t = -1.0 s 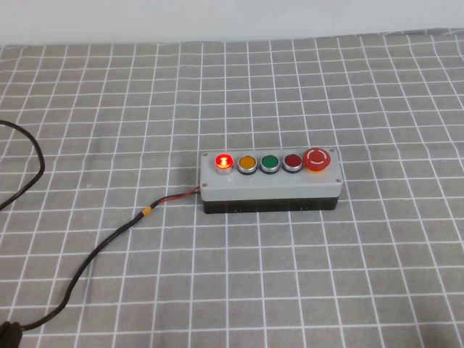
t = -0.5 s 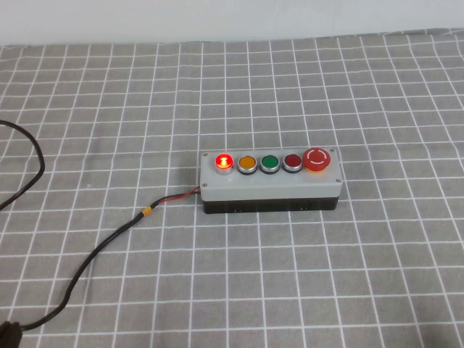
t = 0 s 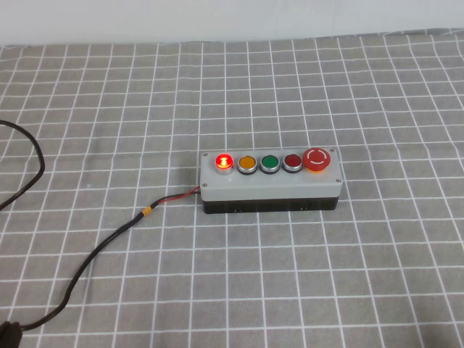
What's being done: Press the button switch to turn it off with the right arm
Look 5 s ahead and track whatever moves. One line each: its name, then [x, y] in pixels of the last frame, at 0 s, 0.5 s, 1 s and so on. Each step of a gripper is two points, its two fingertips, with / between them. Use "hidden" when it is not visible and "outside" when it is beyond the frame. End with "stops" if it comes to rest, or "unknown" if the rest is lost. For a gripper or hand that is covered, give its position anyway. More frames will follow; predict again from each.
robot's right gripper: outside outside outside outside outside [345, 56]/[345, 56] [268, 128]/[268, 128] [223, 140]/[223, 140] [223, 153]/[223, 153] [223, 132]/[223, 132] outside

